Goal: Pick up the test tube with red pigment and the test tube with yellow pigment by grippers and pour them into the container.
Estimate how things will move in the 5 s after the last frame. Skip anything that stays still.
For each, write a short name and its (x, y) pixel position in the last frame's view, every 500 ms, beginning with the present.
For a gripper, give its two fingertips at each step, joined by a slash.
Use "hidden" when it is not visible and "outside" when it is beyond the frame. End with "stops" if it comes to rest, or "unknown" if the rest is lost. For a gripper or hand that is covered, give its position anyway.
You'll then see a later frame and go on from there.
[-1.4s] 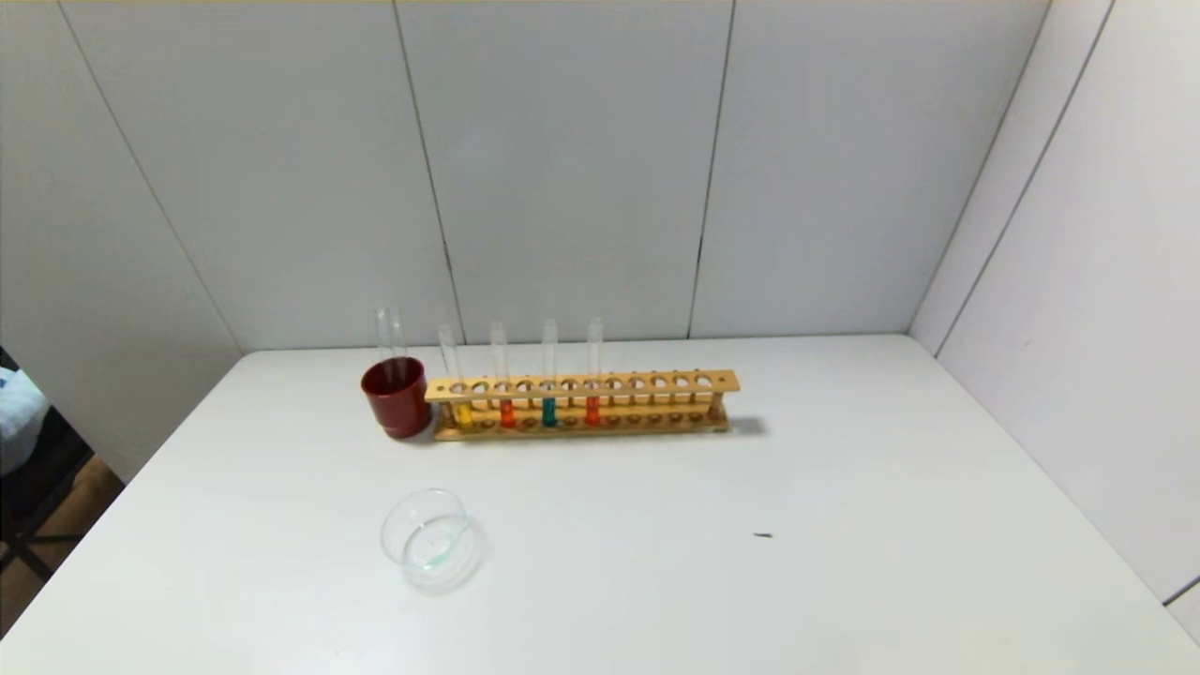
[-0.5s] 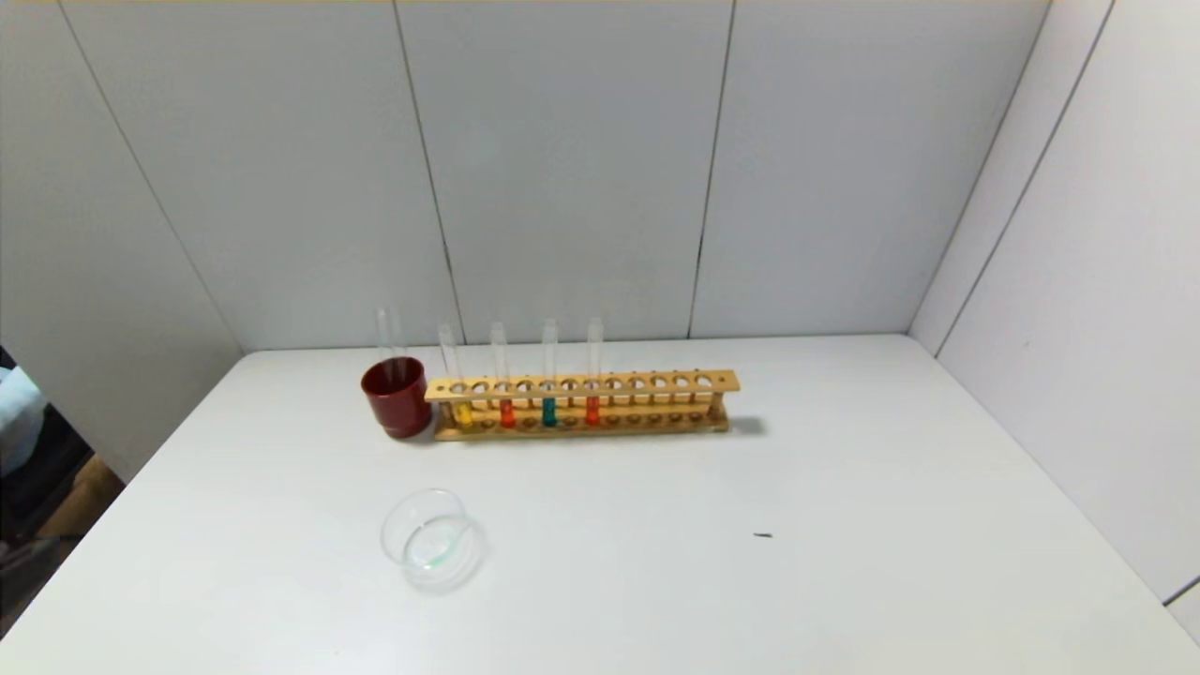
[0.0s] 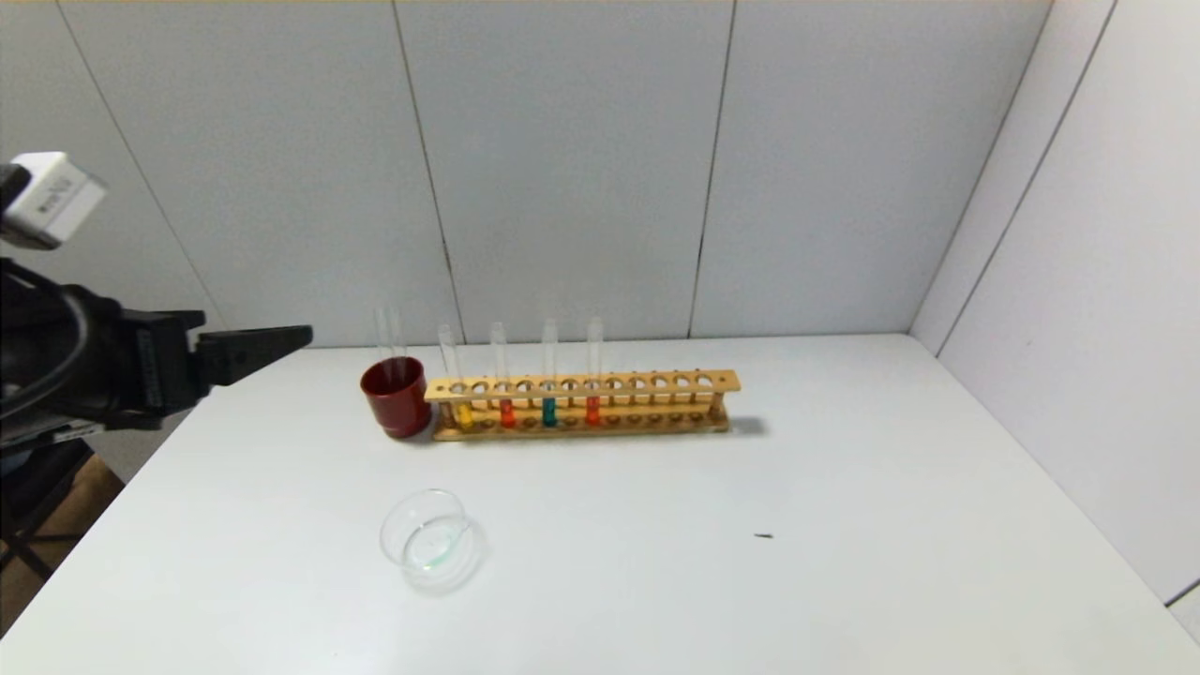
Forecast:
test tube with yellow pigment: (456, 377) (456, 377) (456, 377) (456, 377) (456, 377) (456, 377) (452, 375) (441, 342) (410, 281) (336, 305) (311, 344)
robot's left gripper: (217, 323)/(311, 333) (328, 344)/(403, 350) (359, 355)/(428, 360) (386, 365)/(452, 371) (405, 361)/(467, 367) (426, 367)/(476, 372) (452, 366)/(461, 367) (448, 345)/(458, 347) (417, 260)/(428, 261) (342, 283)/(354, 289) (318, 336)/(329, 346)

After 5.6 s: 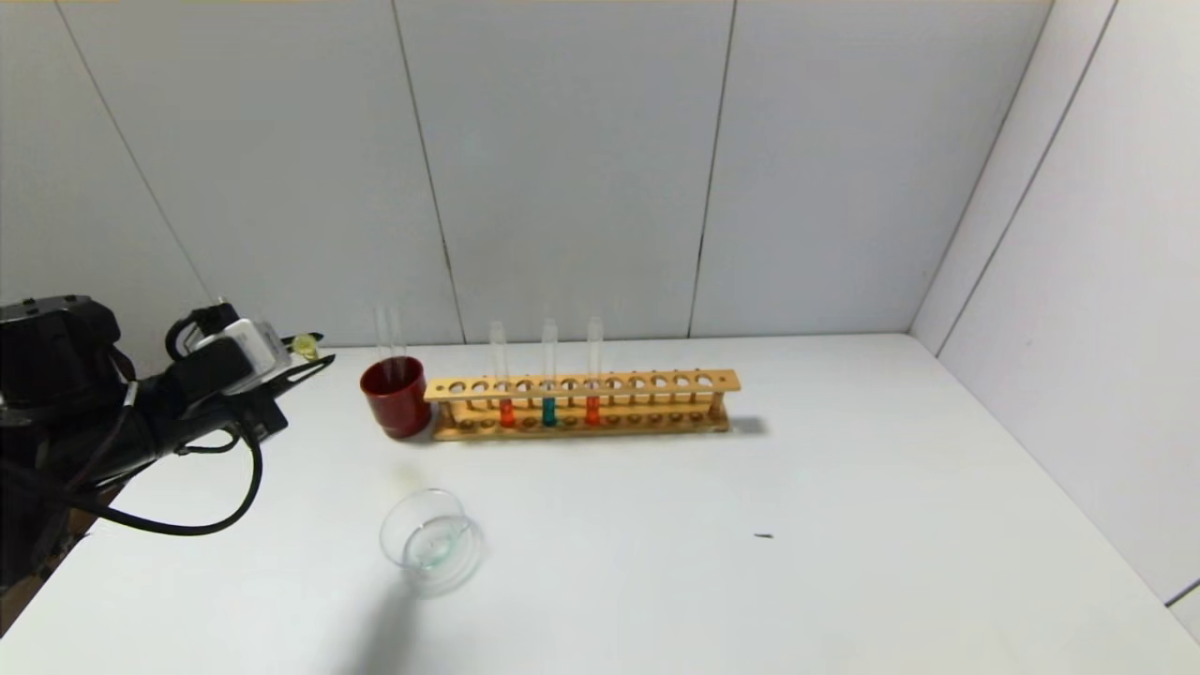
test tube with yellow pigment: (304, 349) (330, 393) (347, 397) (361, 405) (372, 414) (374, 414) (377, 414) (378, 413) (377, 406) stops
robot's left gripper: (322, 350)/(329, 363) (343, 381)/(347, 395) (360, 392)/(362, 406) (375, 404)/(376, 417) (384, 414)/(384, 427) (396, 422)/(395, 435) (394, 419)/(393, 431) (392, 416)/(391, 428) (391, 407)/(389, 418) stops

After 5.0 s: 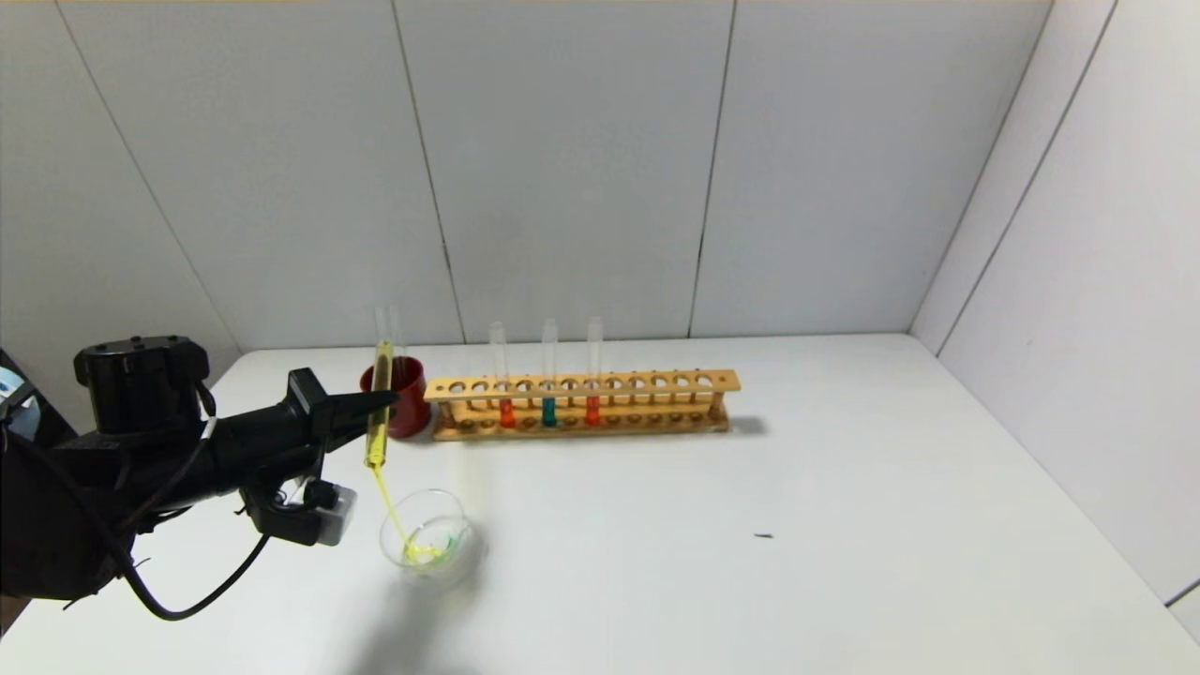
test tube with yellow pigment: (381, 403) (381, 402) (384, 390) (384, 386) (384, 373) (384, 366) (382, 366) (360, 378) (349, 353) (338, 326) (333, 311)
robot's left gripper: (393, 405)/(391, 416) (394, 405)/(391, 415) (396, 394)/(393, 403) (397, 390)/(394, 399) (396, 376)/(393, 385) (395, 371)/(392, 380) (394, 372)/(391, 381) (367, 358)/(368, 371) (308, 323)/(319, 334) (326, 309)/(339, 313) (330, 301)/(342, 303)

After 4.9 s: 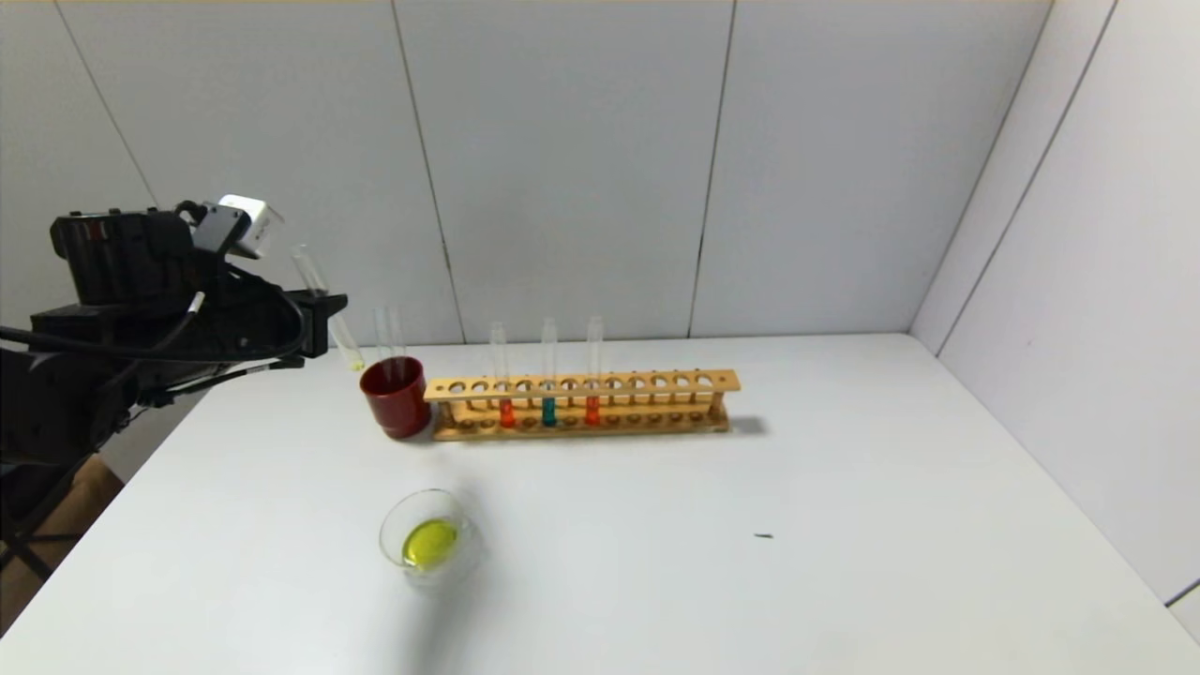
test tube with yellow pigment: (330, 309) (349, 322) (363, 336) (371, 351) (385, 362) (401, 367) stops
robot's left gripper: (330, 300)/(342, 303) (352, 316)/(363, 319) (364, 322)/(374, 324) (372, 336)/(381, 338) (371, 342)/(390, 346) (350, 328)/(407, 339) (344, 290)/(413, 307) (374, 328)/(445, 350) (397, 354)/(469, 374) (438, 346)/(504, 364) (463, 348)/(525, 364)

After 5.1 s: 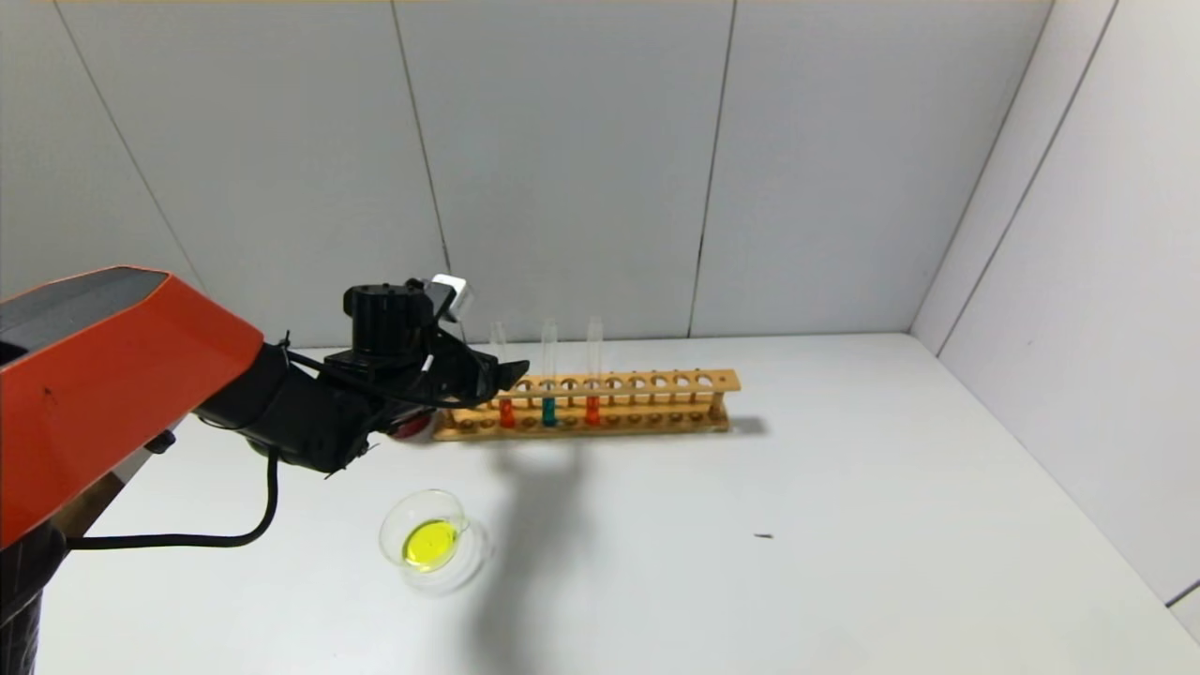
test tube with red pigment: (503, 375) (502, 375) (499, 375) (494, 332) (477, 289) (442, 289) (405, 324) (393, 336) (382, 373) (370, 394) (363, 410)
robot's left gripper: (464, 348)/(526, 365) (482, 353)/(515, 362) (501, 356)/(511, 359) (499, 316)/(508, 318) (483, 260)/(494, 263) (452, 273)/(462, 280) (416, 309)/(422, 321) (406, 333)/(409, 347) (397, 370)/(398, 384) (390, 392)/(389, 406) (382, 414)/(380, 427)

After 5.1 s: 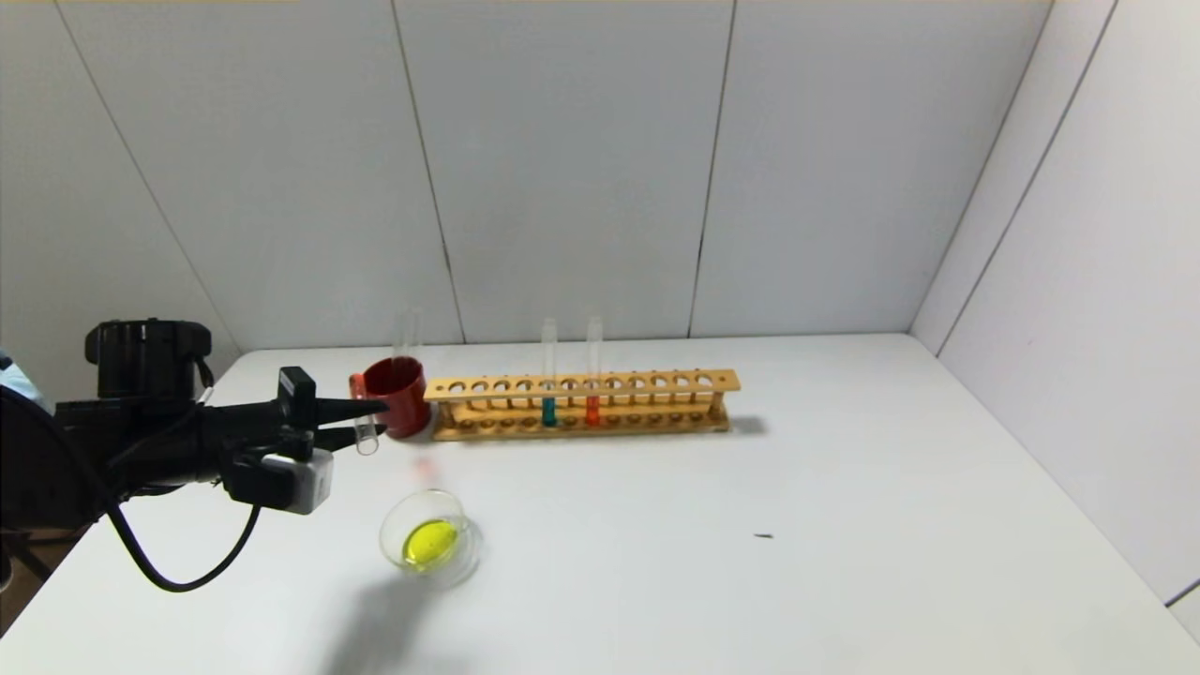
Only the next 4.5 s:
robot's left gripper: (382, 416)/(381, 429) (385, 424)/(383, 437) (387, 422)/(384, 434) (391, 426)/(387, 438) (388, 435)/(383, 445) (394, 439)/(389, 449) (393, 434)/(389, 444) (393, 430)/(388, 440) (398, 432)/(393, 442) (406, 424)/(400, 433)

